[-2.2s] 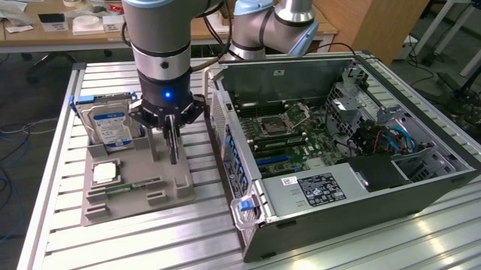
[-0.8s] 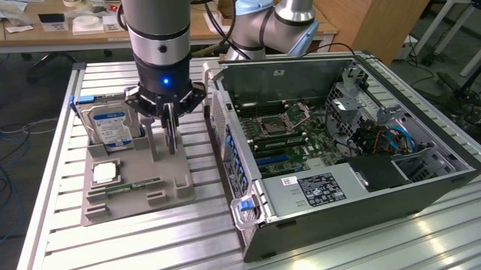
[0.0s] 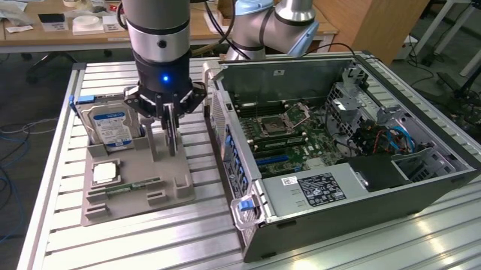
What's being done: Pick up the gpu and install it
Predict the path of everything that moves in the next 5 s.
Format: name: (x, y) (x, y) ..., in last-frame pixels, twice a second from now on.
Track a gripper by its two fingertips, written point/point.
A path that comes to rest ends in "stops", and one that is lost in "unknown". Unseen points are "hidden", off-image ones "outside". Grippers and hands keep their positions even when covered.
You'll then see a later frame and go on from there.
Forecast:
graphics card: (171, 129) (170, 127) (170, 124) (170, 122) (170, 122) (170, 122) (170, 121) (169, 115) (169, 110) (168, 104) (167, 98)
gripper: (175, 125)/(165, 126) (174, 123)/(165, 124) (174, 120)/(164, 121) (174, 117)/(164, 118) (174, 119)/(164, 120) (175, 123)/(165, 124) (174, 119)/(164, 120) (174, 113)/(163, 114) (173, 108)/(162, 109) (173, 102)/(162, 103) (172, 98)/(161, 99)

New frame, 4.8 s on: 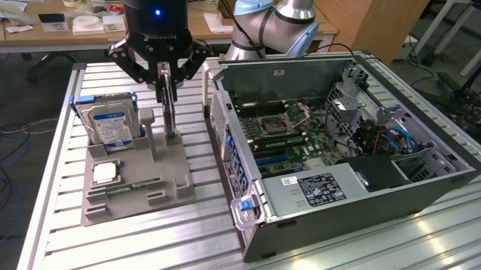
graphics card: (168, 100) (167, 95) (166, 89) (165, 84) (165, 81) (165, 79) (165, 77) (170, 77) (179, 76) (186, 76) (195, 75)
gripper: (172, 100)/(161, 101) (172, 95)/(160, 96) (171, 90)/(160, 91) (171, 85)/(159, 85) (170, 80)/(158, 80) (170, 80)/(158, 80) (171, 79)/(159, 80) (176, 79)/(164, 80) (183, 79)/(171, 80) (191, 79)/(179, 79) (199, 78)/(188, 79)

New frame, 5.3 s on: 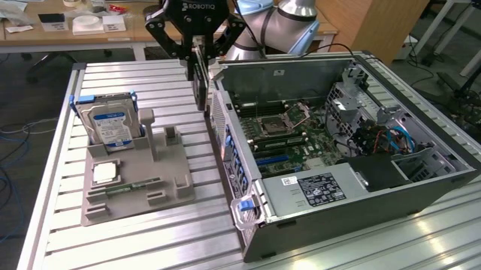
graphics card: (201, 75) (208, 75) (216, 74) (223, 73) (230, 73) (236, 73) (243, 73) (249, 73) (255, 72) (260, 72) (264, 72)
gripper: (203, 78)/(192, 79) (210, 77)/(199, 78) (216, 77)/(205, 78) (223, 77)/(212, 77) (229, 76)/(218, 77) (235, 76)/(224, 76) (241, 75)/(231, 76) (247, 75)/(237, 76) (253, 75)/(243, 75) (258, 75)/(248, 75) (262, 75)/(252, 75)

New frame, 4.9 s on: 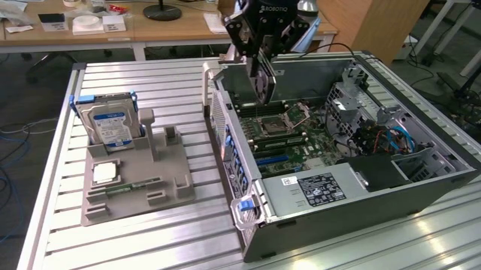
graphics card: (263, 72) (268, 72) (271, 72) (276, 71) (281, 71) (286, 71) (291, 71) (297, 71) (303, 71) (308, 70) (313, 70)
gripper: (261, 75)/(251, 75) (265, 74)/(256, 75) (269, 74)/(259, 75) (273, 74)/(263, 75) (277, 74)/(267, 74) (282, 74)/(273, 74) (288, 73)/(279, 74) (294, 73)/(285, 74) (299, 73)/(290, 73) (305, 73)/(296, 73) (309, 72)/(301, 73)

